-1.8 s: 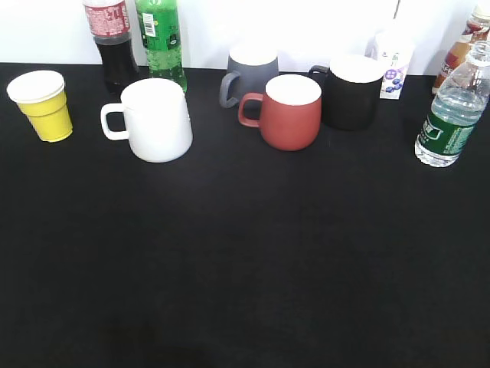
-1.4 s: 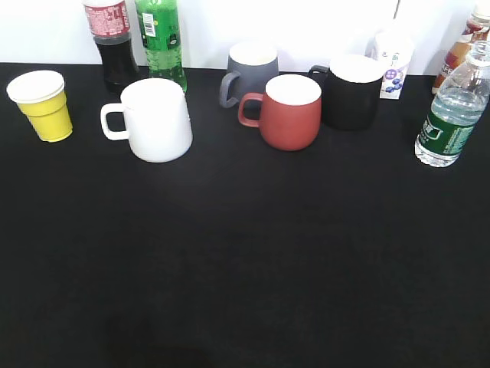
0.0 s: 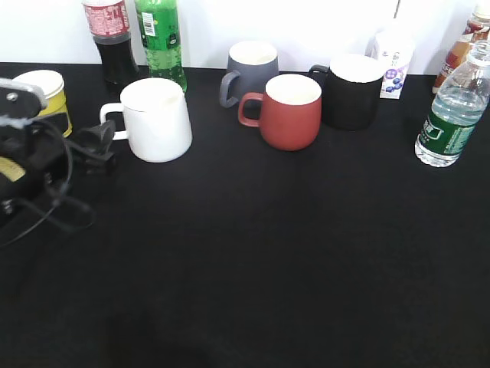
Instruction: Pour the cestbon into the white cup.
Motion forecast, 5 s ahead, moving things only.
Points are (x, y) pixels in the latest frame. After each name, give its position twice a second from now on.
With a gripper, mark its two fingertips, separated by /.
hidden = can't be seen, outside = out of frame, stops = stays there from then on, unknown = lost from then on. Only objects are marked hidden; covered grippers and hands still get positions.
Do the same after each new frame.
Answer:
white mug: (152, 120) (152, 119) (152, 118) (152, 117) (171, 119) (192, 121) (209, 123) (209, 126) (208, 129) (209, 133) (216, 148)
robot's left gripper: (66, 124)/(107, 129) (73, 131)/(112, 134) (82, 130)/(118, 133) (107, 104)/(125, 107) (108, 66)/(113, 67) (188, 72)/(191, 75) (188, 73)/(191, 76) (187, 79)/(191, 82) (187, 81)/(190, 84) stops
robot's right gripper: outside outside outside outside outside outside outside outside (457, 150)/outside (433, 134)/(476, 133) (428, 113)/(461, 111)

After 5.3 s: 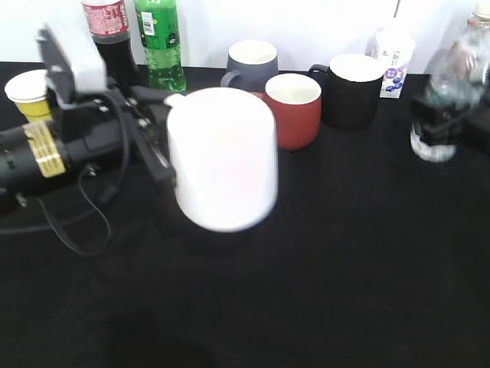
white mug: (220, 157) (351, 183) (384, 215) (387, 227) (388, 233) (388, 234) (388, 236) (387, 237) (357, 185) (188, 120) (157, 120)
clear water bottle with green label: (452, 98) (472, 16) (465, 58) (460, 66) (458, 66) (458, 62) (459, 59) (459, 55) (459, 34) (463, 35) (464, 30)
robot's left gripper: (205, 103)/(208, 106) (330, 113)/(333, 117) (356, 137)/(359, 141) (358, 141)/(361, 145) (365, 155)/(368, 160) (365, 155)/(368, 160) (365, 156)/(368, 160) (364, 157)/(368, 162) (336, 124)/(340, 128) (146, 80)/(149, 82) (117, 99)/(120, 100)
robot's right gripper: (419, 106)/(451, 98) (421, 47)/outside (416, 81)/(430, 20) (415, 81)/(427, 19) (416, 78)/(426, 17) (419, 66)/(431, 5) (420, 65)/(430, 5) (421, 55)/outside (411, 49)/(440, 0) (417, 44)/(447, 12) (420, 35)/(451, 5)

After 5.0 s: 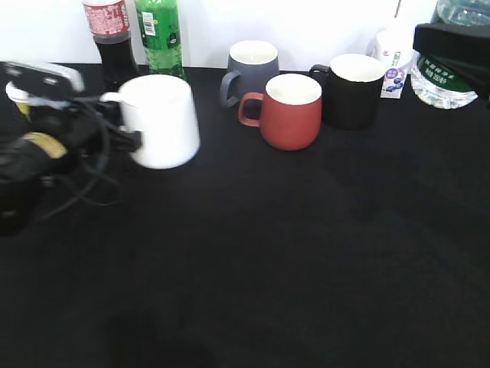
white mug: (156, 120) (175, 115) stops
clear water bottle with green label: (464, 30) (467, 33) (464, 62) (457, 91) (441, 97) stops
robot's left gripper: (121, 100)/(125, 101) (144, 97)/(150, 99) (104, 112)/(123, 117) (83, 70)/(104, 78) (84, 73)/(106, 80) (42, 106)/(65, 108) outside stops
robot's right gripper: (420, 35)/(451, 5) (424, 37)/(456, 10) (457, 33)/outside (426, 106)/(458, 102) (414, 123)/(453, 121) outside outside stops

